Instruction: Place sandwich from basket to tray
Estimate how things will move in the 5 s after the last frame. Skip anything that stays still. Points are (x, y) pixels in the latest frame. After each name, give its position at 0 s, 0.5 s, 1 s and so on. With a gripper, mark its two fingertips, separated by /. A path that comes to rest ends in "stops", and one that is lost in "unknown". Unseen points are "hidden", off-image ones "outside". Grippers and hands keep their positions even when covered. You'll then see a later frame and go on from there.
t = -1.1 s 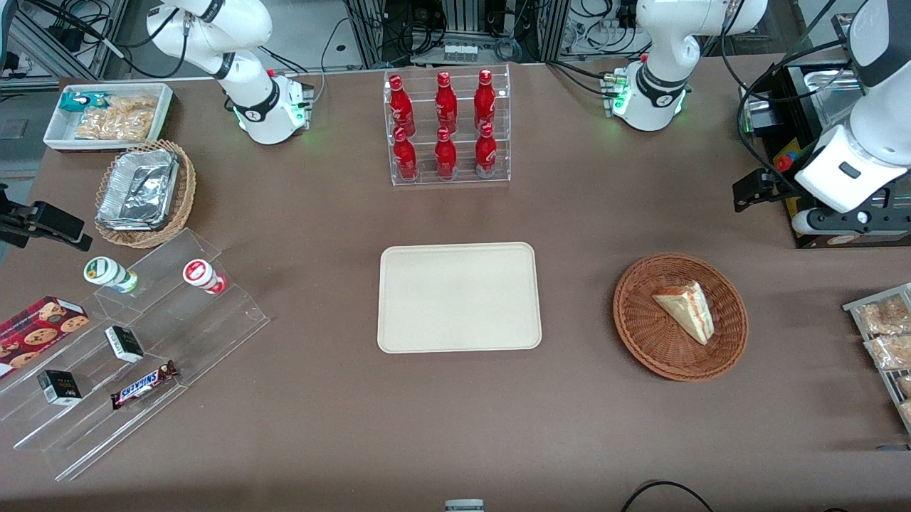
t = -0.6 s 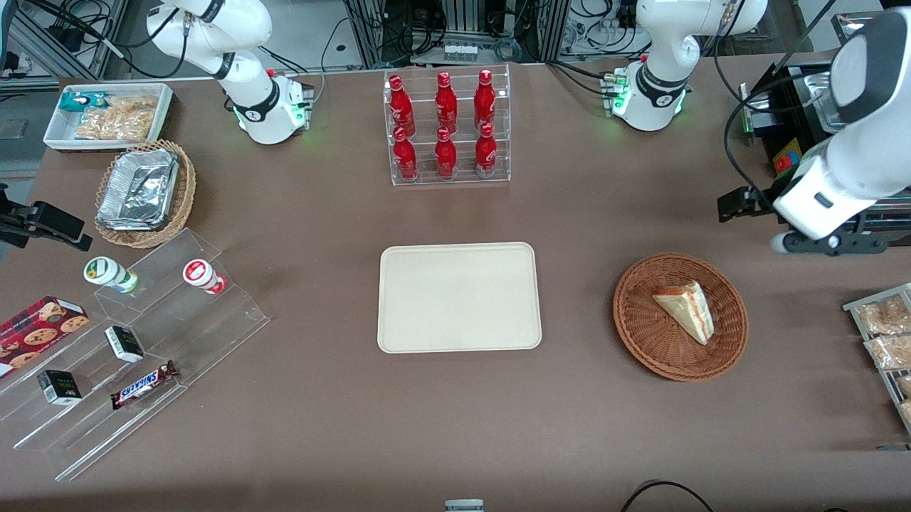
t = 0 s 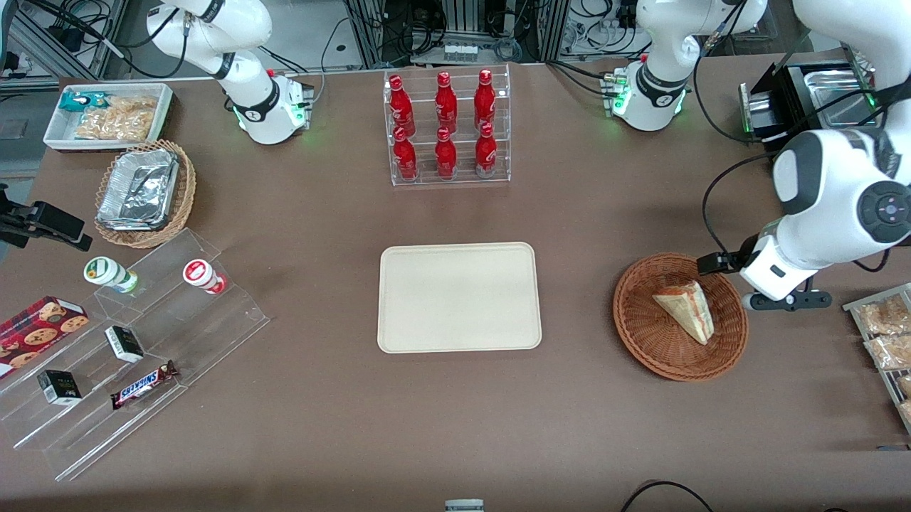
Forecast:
wrapped triangular sandwich: (686, 309) (686, 309) (686, 309) (678, 308) (660, 305) (642, 303) (558, 310) (488, 300) (466, 294) stops
gripper: (702, 272)/(746, 269) (695, 289)/(730, 272) (684, 311)/(706, 282) (677, 310)/(695, 283) (683, 305)/(687, 298) (650, 289)/(656, 287) (553, 291)/(559, 289) (483, 280)/(489, 278) (462, 275)/(467, 273) (447, 280)/(470, 273) (461, 275)/(503, 261)

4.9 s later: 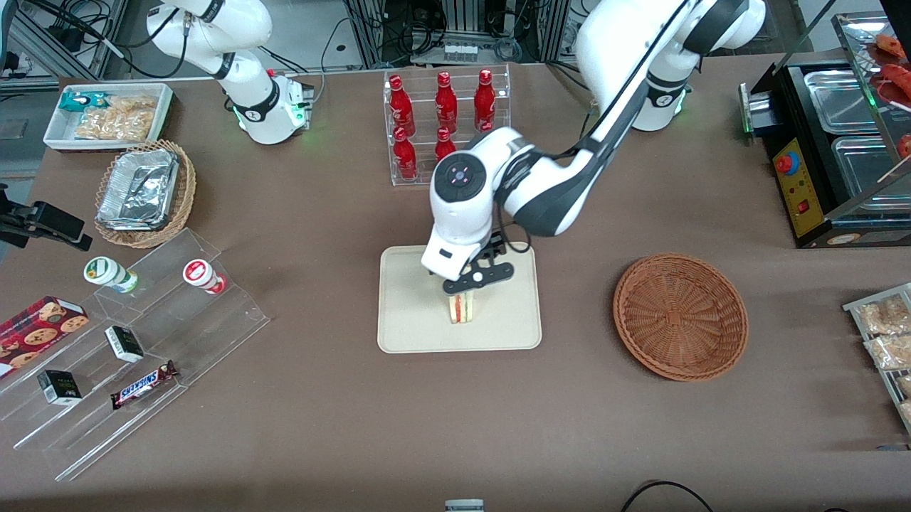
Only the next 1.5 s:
gripper: (448, 274)/(489, 261) (505, 285)/(546, 267) (560, 284)/(603, 267) (634, 248)/(684, 240)

